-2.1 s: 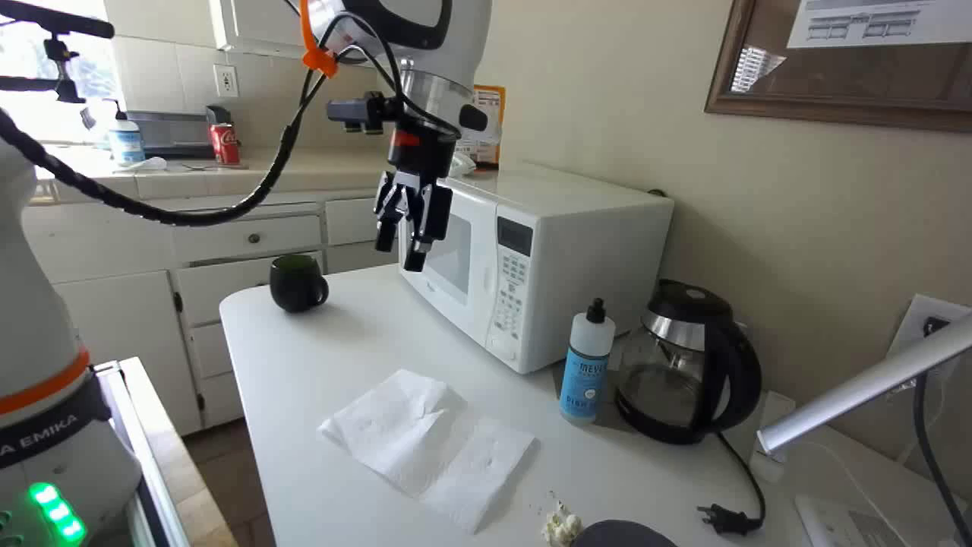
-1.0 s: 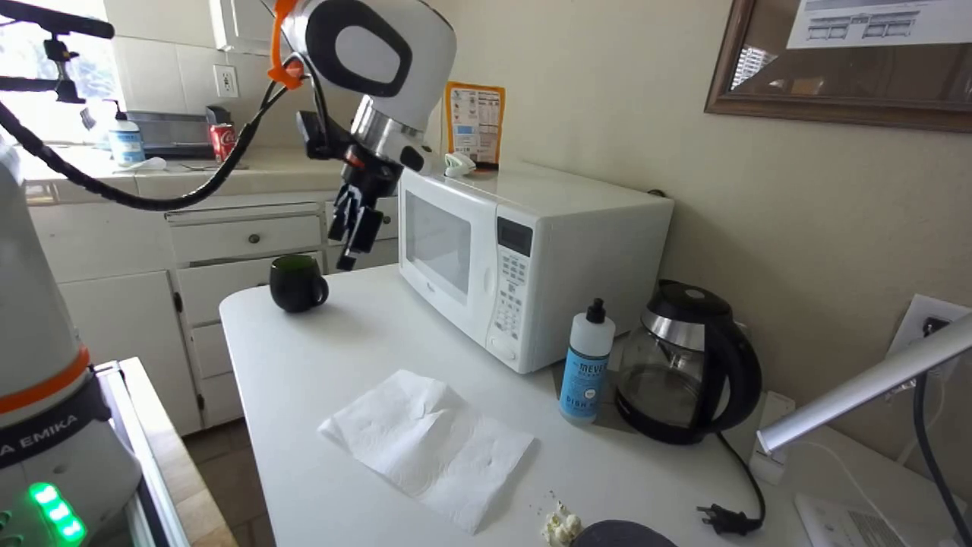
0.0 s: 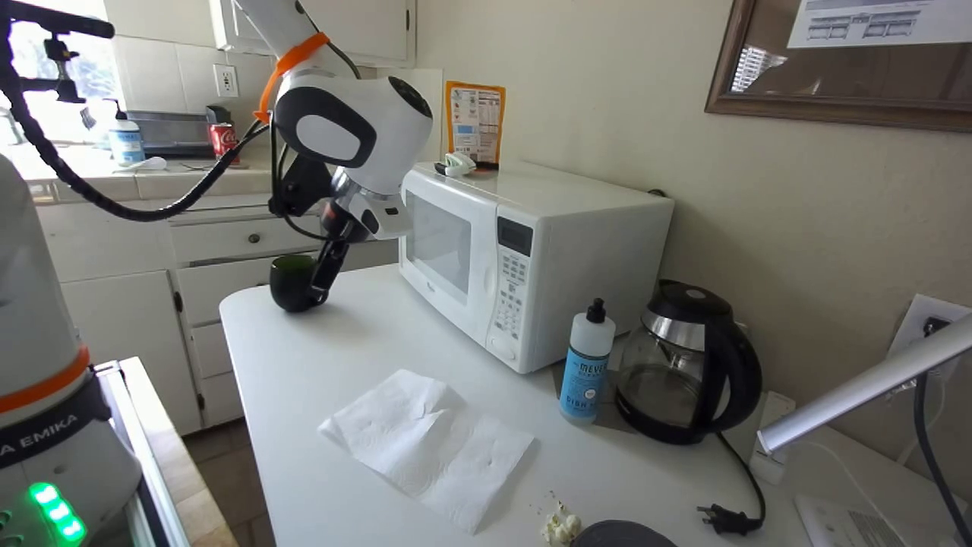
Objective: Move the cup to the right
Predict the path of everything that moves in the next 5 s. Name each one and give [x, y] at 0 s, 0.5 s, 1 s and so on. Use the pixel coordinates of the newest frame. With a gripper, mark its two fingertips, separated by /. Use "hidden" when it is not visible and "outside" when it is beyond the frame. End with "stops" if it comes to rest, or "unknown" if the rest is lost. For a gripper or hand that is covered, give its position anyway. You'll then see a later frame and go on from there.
gripper: [313, 295]/[324, 262] [313, 295]/[324, 262] [313, 295]/[324, 262] [313, 295]/[324, 262] [313, 295]/[324, 262] [299, 276]/[321, 248] [294, 271]/[328, 250] [294, 283]/[329, 263] [304, 288]/[336, 270] [309, 292]/[337, 276] [314, 290]/[327, 283]

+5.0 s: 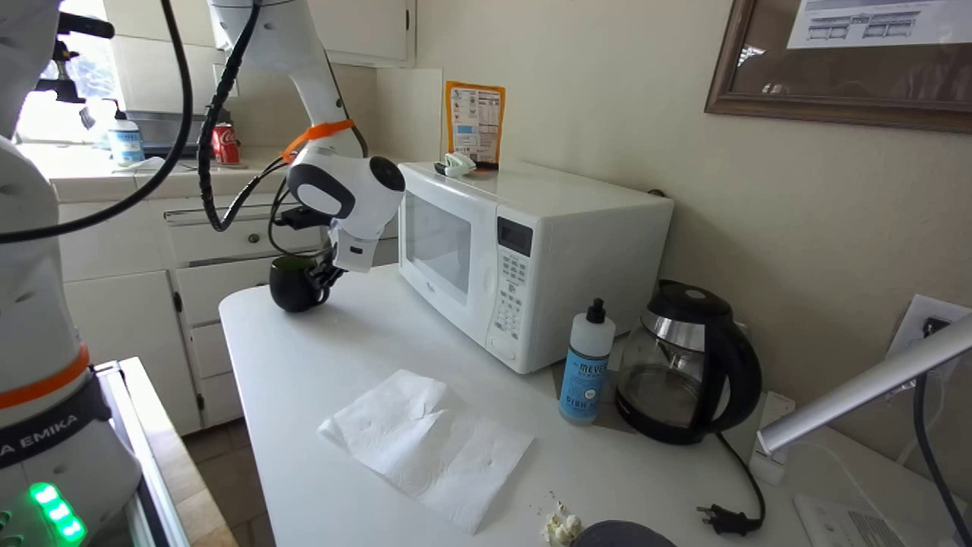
dark mug with green interior: [298, 283] [297, 283] [296, 283] [296, 283] [297, 283] [299, 284] [307, 290] [316, 303] [325, 313] [336, 322] [363, 342]
gripper: [314, 290]/[327, 283] [312, 289]/[325, 282] [311, 286]/[324, 279] [307, 283]/[322, 275] [312, 284]/[320, 279] [313, 283]/[320, 280] [318, 280]/[326, 276] [321, 288]/[330, 284] [331, 301]/[341, 296] [342, 318]/[352, 313] [370, 339]/[381, 334]

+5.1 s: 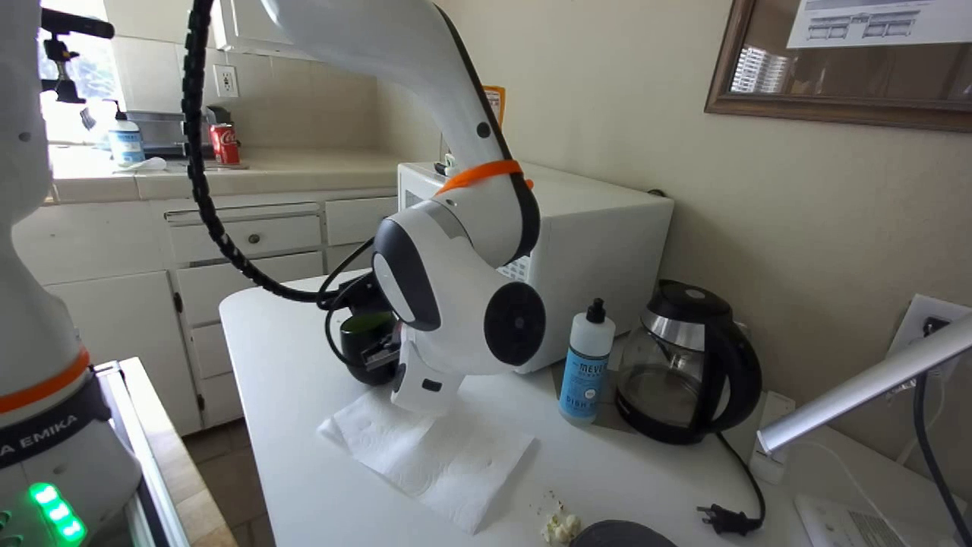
dark mug with green interior: [371, 348] [401, 371] [415, 385] [432, 398] [463, 407] [491, 414] [515, 420] [529, 422] [543, 423] stops
white paper towel: [430, 450] [438, 473] hidden hidden hidden hidden hidden hidden [501, 497] stops
gripper: [380, 346]/[391, 340] [407, 375]/[420, 368] [412, 406]/[427, 400] [429, 430]/[444, 425] [458, 436]/[474, 435] [474, 439]/[490, 442] [485, 440]/[500, 446] [505, 444]/[519, 451] [516, 439]/[530, 448] [510, 418]/[548, 440] [499, 393]/[561, 419]

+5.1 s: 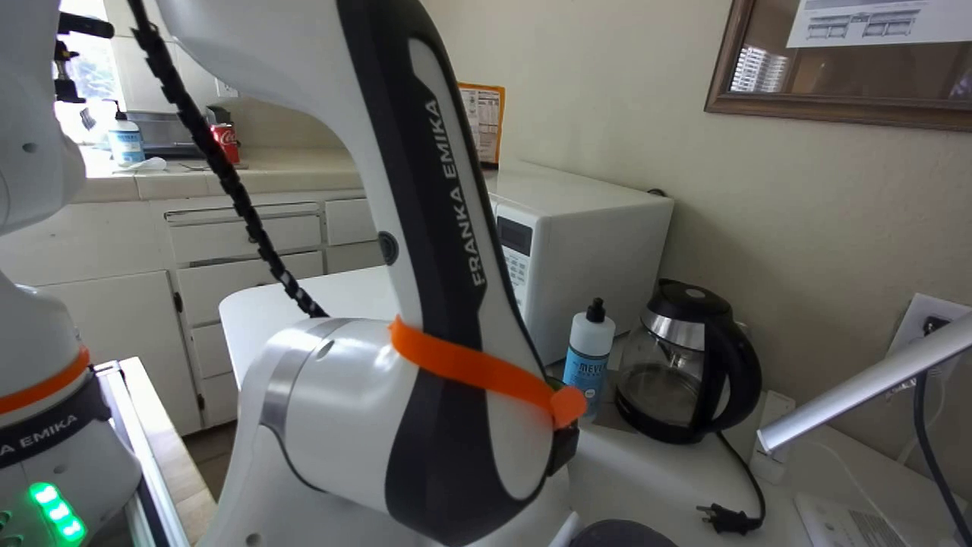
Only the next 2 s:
gripper: [495, 388]/[558, 411] [461, 378]/[530, 382] [440, 395]/[516, 368] [412, 298]/[481, 261] [425, 184]/[487, 166]

